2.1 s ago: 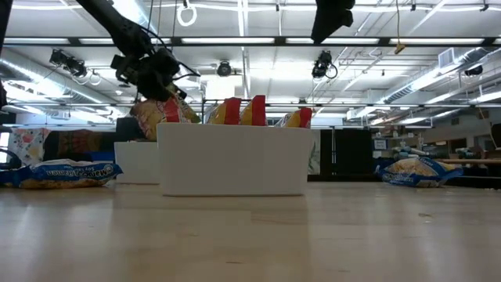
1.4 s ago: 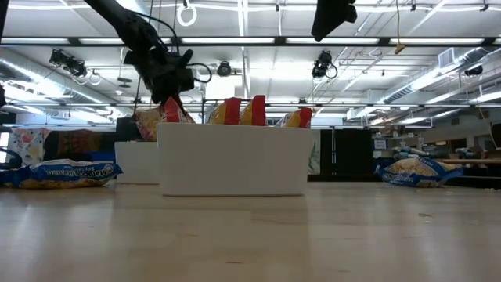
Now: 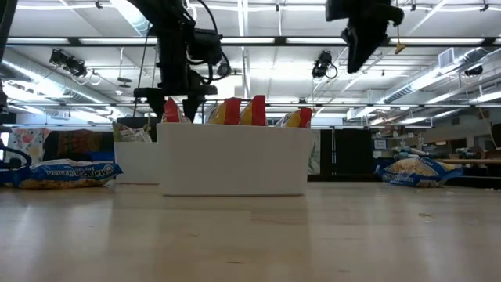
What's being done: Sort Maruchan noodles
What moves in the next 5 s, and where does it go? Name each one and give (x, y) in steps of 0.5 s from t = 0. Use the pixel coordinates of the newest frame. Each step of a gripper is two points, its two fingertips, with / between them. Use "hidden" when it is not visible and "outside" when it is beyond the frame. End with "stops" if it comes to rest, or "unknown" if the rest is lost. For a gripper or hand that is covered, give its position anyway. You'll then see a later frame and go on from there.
pink and green noodle packet: (149, 143) (149, 143) (150, 140) (155, 134) (153, 141) (152, 143) (152, 143) (152, 143) (152, 143) (148, 144) (129, 146)
white rectangular bin: (163, 163) (163, 163) (163, 163) (165, 163) (165, 163) (165, 163) (165, 163) (165, 163) (165, 163) (161, 163) (140, 163)
robot's left gripper: (167, 130)/(188, 131) (164, 149)/(179, 151) (172, 147)/(172, 147) (175, 123)/(176, 123) (166, 129)/(173, 126) (179, 87)/(192, 77) (151, 76)/(168, 64) (58, 88)/(81, 79) (208, 107)/(228, 91) (231, 148)/(253, 139) (181, 146)/(200, 149)
robot's right gripper: (353, 72)/(349, 73) (371, 63)/(367, 65) (371, 56)/(369, 58) (362, 56)/(362, 58) (353, 53)/(354, 56) (364, 107)/(368, 107) (398, 153)/(415, 149) (394, 153)/(413, 148) (375, 151)/(396, 152) (381, 153)/(403, 153) (380, 153)/(401, 153)

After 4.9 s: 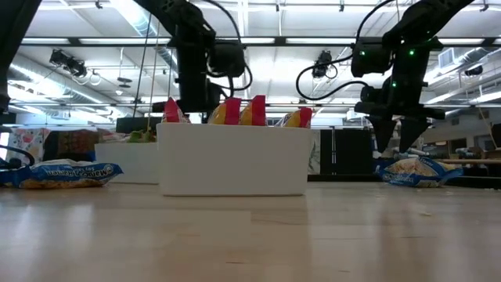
blue noodle packet: hidden hidden hidden hidden hidden hidden hidden hidden hidden (213, 87) (141, 8)
robot's left gripper: (186, 146)/(207, 148) (205, 132)/(224, 128) (240, 149)/(257, 143) (250, 165)/(267, 163) (221, 175)/(223, 176) (206, 138)/(213, 140) (240, 155)/(262, 153) (216, 176)/(236, 182) (218, 176)/(219, 176) (231, 76)/(232, 76) outside
robot's right gripper: (381, 153)/(402, 153) (381, 153)/(400, 153) (371, 150)/(390, 151) (372, 151)/(389, 152) (374, 151)/(390, 151) (373, 151)/(389, 151) (371, 151)/(386, 151) (369, 150)/(383, 151) (367, 150)/(382, 151) (365, 147)/(378, 151) (314, 45)/(322, 70)

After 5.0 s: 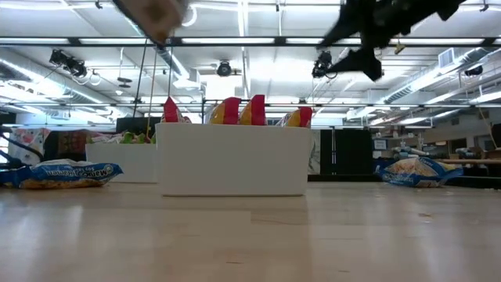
blue noodle packet: (150, 8) (11, 9) hidden (2, 69) hidden (15, 64) (38, 86) (35, 107) (35, 100) (38, 101) (49, 100)
white bin with handle slot: hidden hidden hidden hidden (2, 142) (12, 144) (33, 149) (34, 150) (34, 150) (36, 151) (47, 147)
robot's left gripper: outside outside outside outside outside outside (49, 57)/(51, 54) (22, 56)/(30, 33) outside outside (33, 177)/(8, 182)
robot's right gripper: (316, 53)/(324, 76) outside/(310, 16) outside/(289, 6) outside outside outside outside outside outside outside (124, 137)/(151, 141)

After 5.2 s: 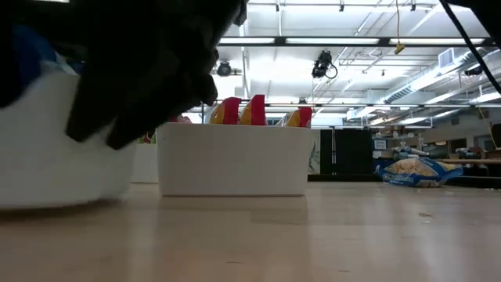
blue noodle packet: (55, 98) (63, 100) stops
robot's left gripper: (68, 174)/(53, 178) (21, 58)/outside (76, 136)/(94, 139) (65, 179)/(83, 187) (74, 154)/(76, 155) (128, 9)/(129, 6) outside outside outside outside outside
robot's right gripper: (80, 135)/(115, 144) (189, 19)/(200, 41) outside outside outside (276, 12)/(273, 14) outside outside outside outside outside

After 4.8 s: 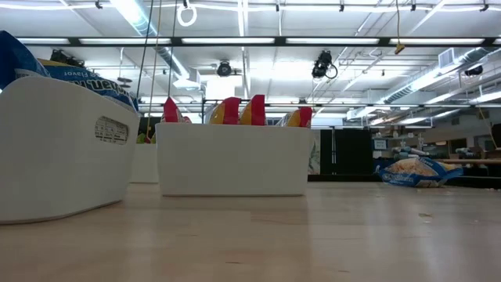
blue noodle packet: (67, 100) (67, 100) (67, 100) (67, 100) (67, 100) (67, 100) (59, 107) (51, 112) (44, 112) (38, 113) (35, 114)
blue noodle packet: hidden hidden hidden hidden (33, 8) (28, 29) (15, 66) (6, 90) hidden hidden hidden
white bin with handle slot: (56, 150) (56, 150) (56, 150) (56, 150) (56, 150) (56, 150) (50, 151) (43, 152) (38, 152) (33, 151) (31, 151)
robot's left gripper: outside outside outside outside outside (37, 3)/(37, 1) outside outside outside outside outside/(29, 118)

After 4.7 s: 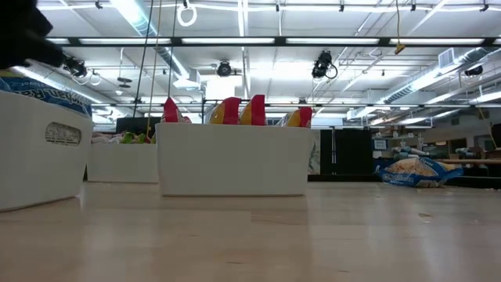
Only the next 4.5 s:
blue noodle packet: (35, 114) (35, 114) (35, 114) (35, 114) (38, 116) (53, 126) (69, 130) (72, 129) (33, 126) (22, 125)
white bin with handle slot: (31, 151) (31, 151) (31, 151) (31, 151) (33, 152) (39, 155) (47, 157) (49, 157) (34, 154) (29, 154)
robot's left gripper: outside outside/(36, 87) outside outside outside outside outside/(38, 139) (91, 129)/(121, 127) (28, 154)/(56, 155) (129, 62)/(149, 44)
robot's right gripper: outside outside outside outside outside outside outside outside (321, 5)/(337, 28) (399, 132)/(426, 131)

